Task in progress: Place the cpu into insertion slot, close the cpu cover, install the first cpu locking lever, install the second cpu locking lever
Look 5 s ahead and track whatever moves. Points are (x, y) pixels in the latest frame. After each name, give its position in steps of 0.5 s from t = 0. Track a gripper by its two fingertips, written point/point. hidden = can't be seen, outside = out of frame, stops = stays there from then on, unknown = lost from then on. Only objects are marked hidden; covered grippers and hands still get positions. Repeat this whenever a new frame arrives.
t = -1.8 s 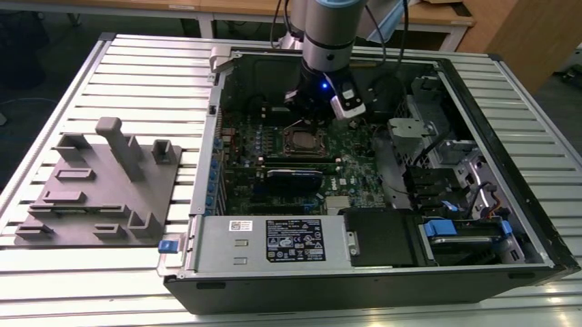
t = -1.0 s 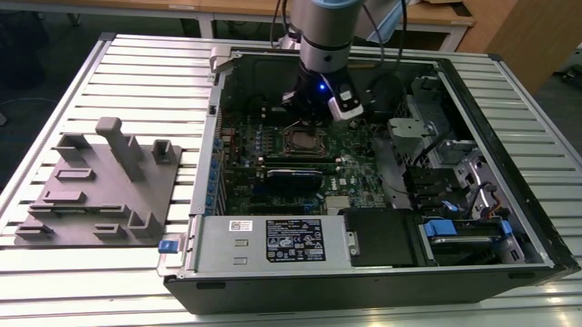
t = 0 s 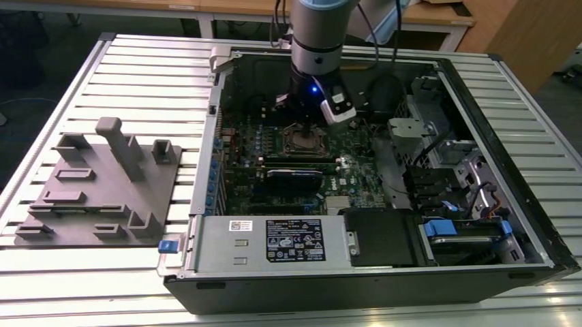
gripper: (304, 140)/(304, 140) (301, 139)/(300, 139) (296, 138)/(296, 138) (293, 138)/(293, 138) (293, 138)/(293, 138) (293, 138)/(293, 138) (293, 138)/(293, 138) (291, 136)/(291, 136) (290, 132)/(290, 132) stops

